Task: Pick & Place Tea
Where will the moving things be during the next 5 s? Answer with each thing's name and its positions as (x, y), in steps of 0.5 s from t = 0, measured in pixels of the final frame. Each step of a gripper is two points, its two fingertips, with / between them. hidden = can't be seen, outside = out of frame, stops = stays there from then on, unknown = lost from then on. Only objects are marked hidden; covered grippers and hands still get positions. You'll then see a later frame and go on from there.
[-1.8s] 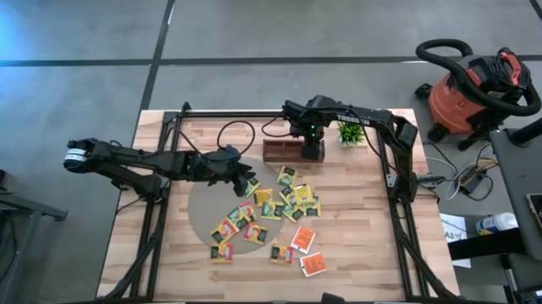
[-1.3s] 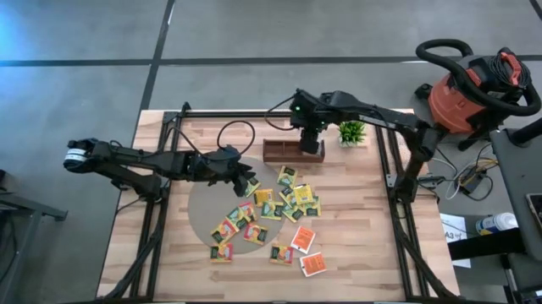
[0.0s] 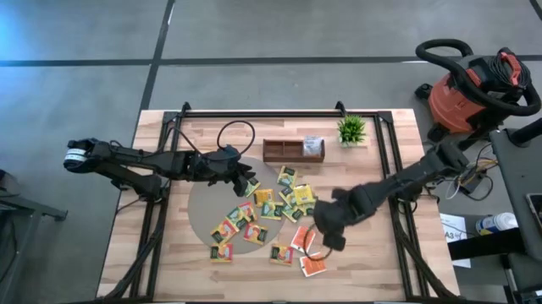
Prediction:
orange and white tea bag: (313, 264) (313, 264) (313, 264) hidden hidden hidden hidden (321, 244) (313, 226) (313, 214) (313, 215)
robot's right gripper: (328, 227)/(329, 222) (318, 269)/(320, 266) (317, 283)/(317, 278) (305, 284)/(306, 271) (305, 278)/(306, 262) (311, 272)/(313, 258) (317, 262)/(318, 255) (318, 248)/(318, 248) (315, 221)/(315, 221) (314, 216)/(314, 216) (324, 223)/(331, 220)

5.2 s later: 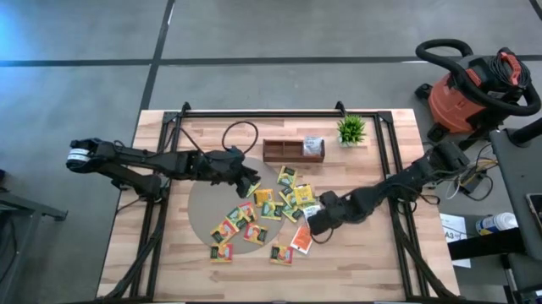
orange and white tea bag: (313, 215) (311, 212) (310, 213) (308, 215) (304, 215) (302, 216) (303, 216) (304, 211) (303, 182) (310, 150) (310, 143)
robot's left gripper: (257, 173)/(260, 177) (261, 181)/(265, 185) (283, 178)/(286, 181) (288, 208)/(289, 212) (299, 218)/(301, 223) (297, 220)/(298, 226) (298, 219)/(299, 225) (299, 210)/(301, 216) (282, 166)/(285, 173) (256, 164)/(258, 169) (249, 155)/(252, 159)
robot's right gripper: (317, 225)/(325, 222) (315, 219)/(324, 215) (313, 217)/(321, 214) (310, 216)/(318, 213) (305, 219)/(312, 216) (303, 219)/(310, 217) (303, 219)/(306, 218) (307, 221)/(307, 221) (307, 180)/(307, 180) (316, 148)/(316, 148) (316, 144)/(316, 144)

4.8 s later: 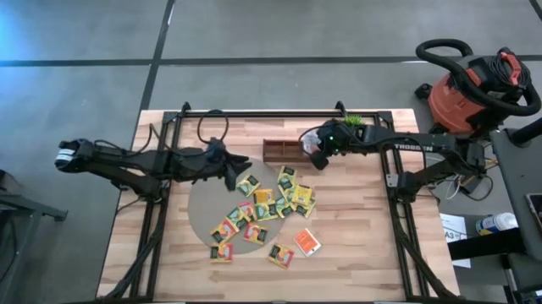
robot's left gripper: (248, 157)/(251, 162) (246, 150)/(250, 154) (246, 150)/(250, 154) (246, 150)/(250, 154) (245, 147)/(249, 152) (245, 146)/(249, 150) (245, 146)/(249, 150) (244, 146)/(249, 150) (234, 157)/(239, 161) (226, 174)/(230, 179) (235, 179)/(238, 185)
robot's right gripper: (318, 145)/(318, 145) (313, 147)/(313, 147) (309, 145)/(309, 145) (309, 151)/(310, 150) (307, 148)/(310, 143) (310, 154)/(311, 149) (314, 146)/(315, 139) (306, 146)/(307, 141) (301, 161)/(301, 157) (298, 195)/(299, 191) (314, 232)/(317, 228)

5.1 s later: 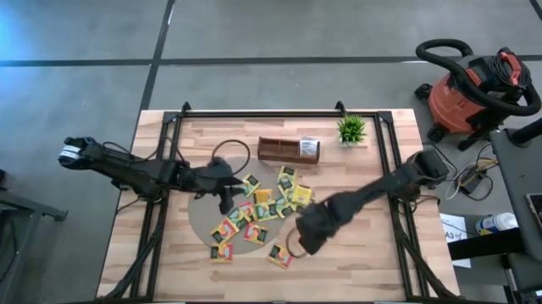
orange and white tea bag: (307, 242) (307, 242) (307, 242) (307, 242) (307, 242) (301, 239) (293, 237) (291, 236) (291, 236) (290, 235) (293, 223)
robot's left gripper: (243, 183)/(246, 189) (272, 209)/(270, 217) (290, 222)/(288, 230) (297, 231)/(295, 238) (296, 237)/(293, 244) (298, 238)/(295, 245) (297, 239)/(295, 246) (290, 227)/(288, 235) (284, 237)/(282, 244) (287, 232)/(286, 239) (289, 210)/(290, 217)
robot's right gripper: (319, 239)/(323, 236) (319, 245)/(324, 244) (315, 251)/(325, 251) (313, 249)/(323, 249) (309, 245)/(318, 246) (304, 235)/(313, 236) (299, 234)/(306, 234) (303, 233)/(307, 233) (300, 234)/(306, 233) (296, 235)/(300, 234) (296, 227)/(296, 227)

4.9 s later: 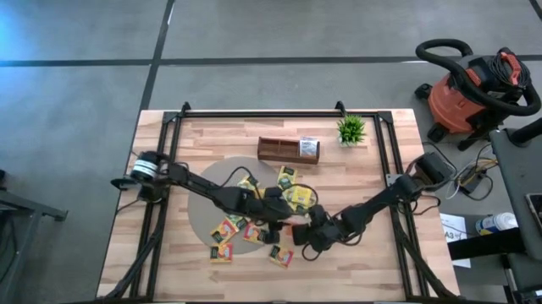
orange and white tea bag: (293, 231) (294, 192) (290, 181) (290, 179) (290, 178) (287, 182) (280, 195) (288, 185) (287, 181) (287, 177) (289, 172)
robot's left gripper: (290, 215)/(291, 223) (281, 193)/(283, 200) (282, 184)/(284, 192) (283, 178)/(285, 186) (283, 178)/(285, 182) (283, 180)/(283, 180) (286, 198)/(286, 198) (289, 185)/(289, 186) (287, 187)/(287, 188) (288, 177)/(288, 178) (278, 174)/(280, 180)
robot's right gripper: (298, 232)/(298, 232) (297, 198)/(297, 198) (292, 187)/(292, 187) (288, 185)/(288, 185) (288, 184)/(288, 184) (287, 182)/(291, 182) (297, 189)/(301, 180) (300, 187)/(302, 175) (295, 186)/(297, 174) (295, 181)/(295, 181) (309, 163)/(309, 163)

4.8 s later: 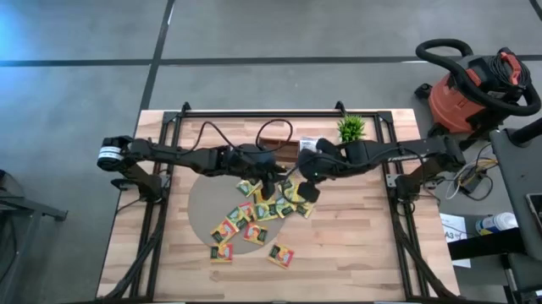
orange and white tea bag: (289, 172) hidden hidden hidden hidden hidden hidden hidden hidden hidden (313, 144)
robot's left gripper: (285, 171)/(287, 176) (267, 182)/(268, 188) (248, 180)/(249, 186) (243, 180)/(244, 186) (242, 180)/(243, 186) (241, 164)/(244, 169) (241, 161)/(243, 165) (241, 161)/(243, 165) (240, 161)/(243, 166) (241, 155)/(243, 160) (237, 163)/(240, 167)
robot's right gripper: (302, 171)/(302, 171) (312, 152)/(312, 152) (306, 148)/(306, 148) (306, 152)/(306, 152) (310, 149)/(310, 149) (309, 148)/(309, 143) (312, 141)/(312, 134) (308, 155)/(308, 150) (312, 153)/(312, 149) (304, 151)/(305, 147) (299, 182)/(300, 177)

